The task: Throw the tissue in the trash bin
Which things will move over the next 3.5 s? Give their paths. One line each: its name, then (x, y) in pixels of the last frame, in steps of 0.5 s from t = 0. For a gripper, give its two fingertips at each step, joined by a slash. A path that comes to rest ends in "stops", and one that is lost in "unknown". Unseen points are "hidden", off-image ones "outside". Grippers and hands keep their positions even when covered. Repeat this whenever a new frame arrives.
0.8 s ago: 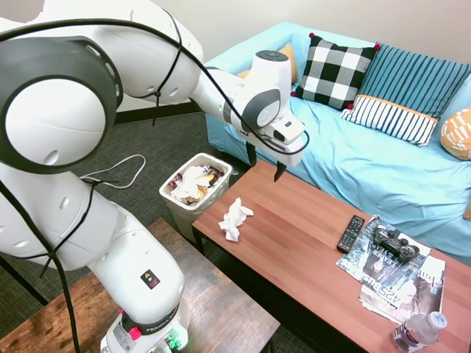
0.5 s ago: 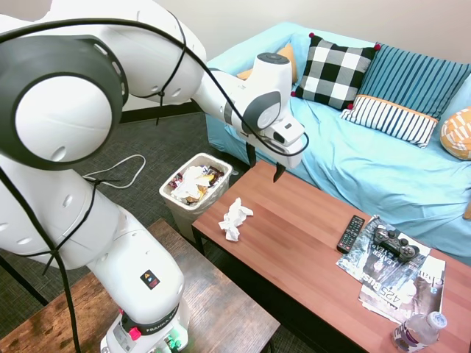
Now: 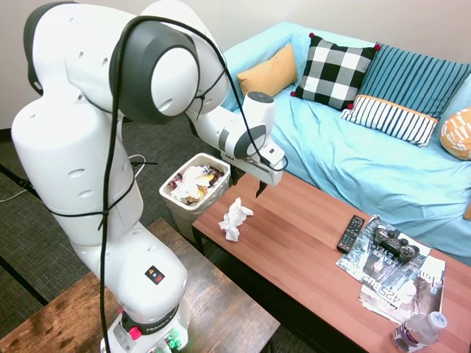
crumpled white tissue: (235, 218) (235, 218) (235, 219) (234, 219) (231, 197) (228, 174) (202, 157) (193, 167)
robot gripper: (235, 184)/(257, 197) (220, 207)/(241, 218) (223, 216)/(242, 226) (227, 218)/(238, 223) (225, 195)/(232, 199) (223, 173)/(226, 174) (199, 154)/(202, 155) (190, 161)/(193, 161)

